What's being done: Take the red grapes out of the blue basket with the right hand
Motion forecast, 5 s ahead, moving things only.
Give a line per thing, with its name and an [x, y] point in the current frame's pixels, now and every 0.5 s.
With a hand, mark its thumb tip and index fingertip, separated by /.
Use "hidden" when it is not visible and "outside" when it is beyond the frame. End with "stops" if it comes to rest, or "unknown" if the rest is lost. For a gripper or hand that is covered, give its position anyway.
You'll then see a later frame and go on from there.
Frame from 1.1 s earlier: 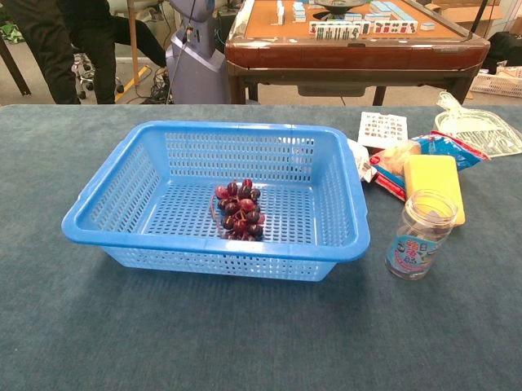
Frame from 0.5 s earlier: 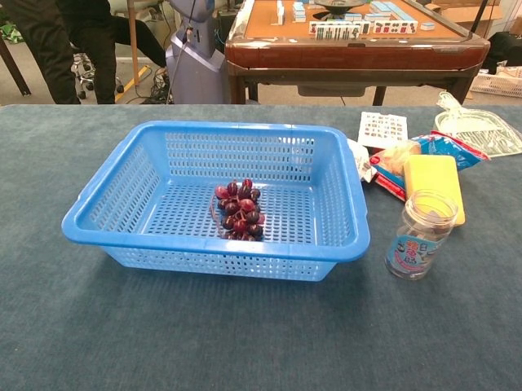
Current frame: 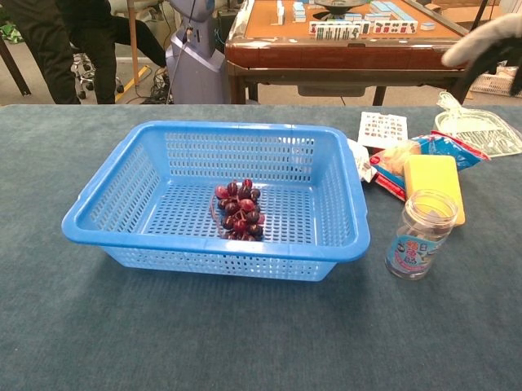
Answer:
bunch of red grapes: [240, 211] [240, 211] [240, 211] [241, 212] [237, 213] [231, 192] [277, 136] [403, 101] [414, 142] [378, 187] [378, 187]
five-fingered robot hand: [507, 108]/[445, 62] [316, 156]/[257, 108] [271, 211]/[207, 162] [271, 231]/[212, 187] [254, 228]/[220, 205] [252, 202]/[219, 177] [299, 147]/[263, 118] [429, 104]/[384, 75] [444, 136]/[385, 94] [495, 111]/[445, 54] outside

